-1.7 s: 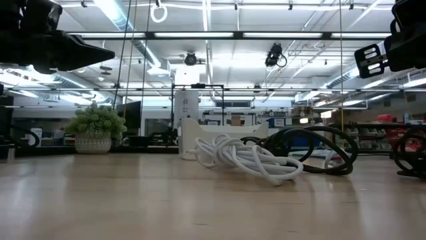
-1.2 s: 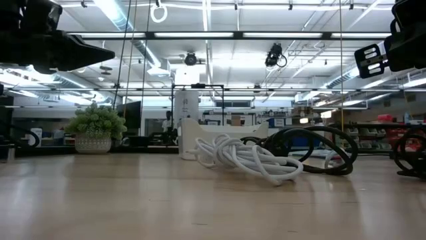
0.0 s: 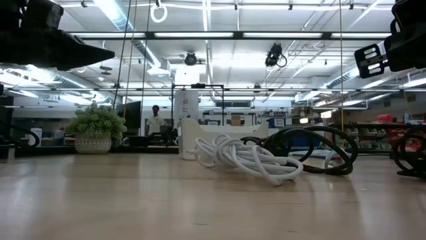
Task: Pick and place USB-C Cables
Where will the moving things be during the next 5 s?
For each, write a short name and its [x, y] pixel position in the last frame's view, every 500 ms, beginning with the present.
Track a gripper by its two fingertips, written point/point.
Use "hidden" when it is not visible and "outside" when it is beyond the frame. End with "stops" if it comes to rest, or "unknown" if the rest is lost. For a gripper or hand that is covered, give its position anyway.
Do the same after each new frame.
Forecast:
robot's left gripper: [113, 55]/[112, 54] [110, 34]/[108, 30] [111, 78]/[108, 75] [129, 87]/[126, 84] [155, 93]/[151, 90] [185, 102]/[179, 97] [206, 96]/[197, 89] [219, 90]/[205, 81] [241, 123]/[222, 125] [245, 137]/[219, 143] [233, 164]/[205, 172]
robot's right gripper: [399, 48]/[399, 48] [399, 48]/[399, 48] [399, 47]/[399, 47] [398, 45]/[398, 45] [397, 43]/[397, 43] [397, 42]/[397, 42] [396, 40]/[396, 40] [395, 38]/[395, 38] [392, 32]/[392, 32] [392, 31]/[392, 31] [390, 27]/[390, 27]

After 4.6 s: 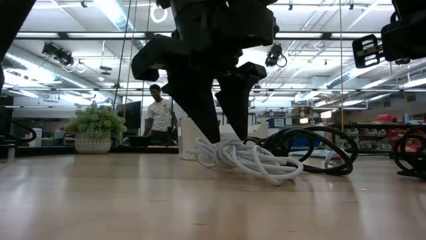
large coiled white cable: [245, 159] [245, 160] [242, 156] [221, 148] [218, 112] [220, 69] [224, 78] [226, 84] [218, 113] [223, 123] [225, 132]
robot's left gripper: [245, 138]/[219, 144] [234, 164]/[207, 172] [229, 162]/[215, 165] [208, 157]/[201, 159] [206, 94]/[200, 95] [212, 79]/[209, 79] [217, 86]/[216, 85] [220, 91]/[223, 90] [211, 121]/[213, 120] [211, 131]/[213, 131] [215, 142]/[217, 143]
robot's right gripper: [392, 31]/[392, 31] [390, 26]/[390, 26] [389, 24]/[389, 24] [389, 24]/[389, 24] [389, 22]/[389, 22] stops

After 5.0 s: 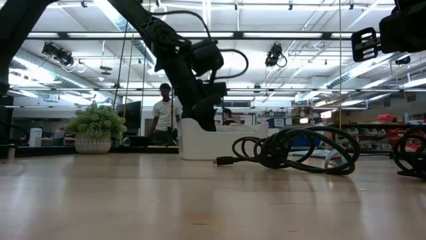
robot's left gripper: [215, 142]/[217, 143] [214, 148]/[216, 149] [213, 148]/[217, 149] [216, 133]/[220, 135] [234, 116]/[237, 117] [255, 100]/[256, 100] [278, 73]/[278, 66] [276, 37]/[278, 30] [272, 30]/[275, 24] [266, 55]/[262, 50] [265, 92]/[250, 92]
robot's right gripper: [388, 19]/[388, 19] [387, 17]/[387, 17] [387, 16]/[387, 16] [387, 16]/[387, 16] [386, 15]/[386, 15] [386, 15]/[386, 15] [386, 14]/[386, 14] [386, 14]/[386, 14] stops

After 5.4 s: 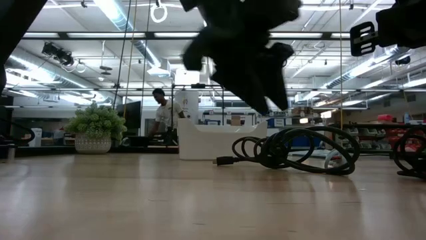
coiled black cable: [293, 151] [293, 151] [293, 152] [292, 150] [292, 146] [300, 137] [282, 102] [254, 70] [234, 67] [225, 113] [228, 125]
small white cable bundle with label: [332, 159] [332, 159] [332, 159] [333, 159] [334, 159] [344, 159] [358, 159] [363, 159] stops
robot's left gripper: [289, 109]/[270, 115] [289, 116]/[271, 122] [285, 119]/[268, 122] [284, 144]/[266, 150] [276, 159]/[263, 164] [278, 155]/[270, 160] [271, 107]/[266, 109] [238, 75]/[236, 74] [223, 81]/[223, 78] [212, 123]/[212, 122] [210, 142]/[211, 142]
robot's right gripper: [384, 9]/[384, 9] [383, 5]/[383, 5] [381, 4]/[381, 4] [380, 2]/[380, 2] stops

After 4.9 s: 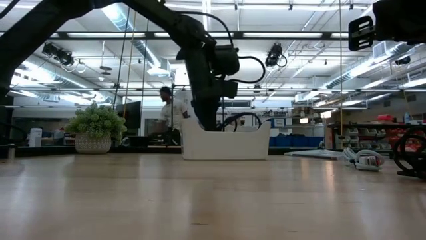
coiled black cable: [228, 125] [228, 124] [228, 114] [227, 111] [218, 113] [206, 112] [209, 104] [215, 86] [221, 69] [223, 60] [220, 63]
white plastic bin: [226, 140] [226, 140] [224, 140] [223, 140] [215, 140] [205, 140] stops
robot's left gripper: [212, 139]/[213, 139] [211, 145]/[212, 146] [216, 125]/[217, 128] [217, 125]/[218, 126] [210, 123]/[209, 127] [209, 121]/[198, 128] [210, 111]/[200, 121] [222, 88]/[219, 91] [231, 67]/[231, 55] [216, 84]/[215, 79] [218, 82]/[215, 77]

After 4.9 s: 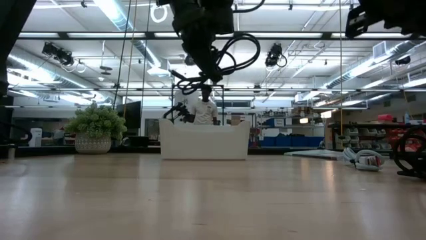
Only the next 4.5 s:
coiled black cable: [218, 64] [226, 61] [226, 65] [226, 69] [215, 86] [218, 94] [219, 104] [215, 111] [211, 118] [210, 121]
white plastic bin: [205, 140] [205, 140] [205, 140] [205, 140] [205, 140] [205, 140] [203, 140] [198, 140] [192, 140] [190, 140]
robot's left gripper: [217, 82]/[214, 77] [226, 78]/[223, 74] [226, 80]/[224, 77] [226, 85]/[224, 83] [214, 100]/[211, 100] [214, 100]/[212, 100] [205, 92]/[202, 91] [202, 93]/[198, 92] [198, 94]/[194, 93] [198, 94]/[195, 92]
robot's right gripper: outside outside [278, 49]/[278, 49] [256, 61]/[259, 69] [243, 59]/[246, 66] [245, 73]/[245, 74] [246, 79]/[246, 79] [221, 94]/[222, 94] [226, 114]/[229, 115] [248, 100]/[251, 104]

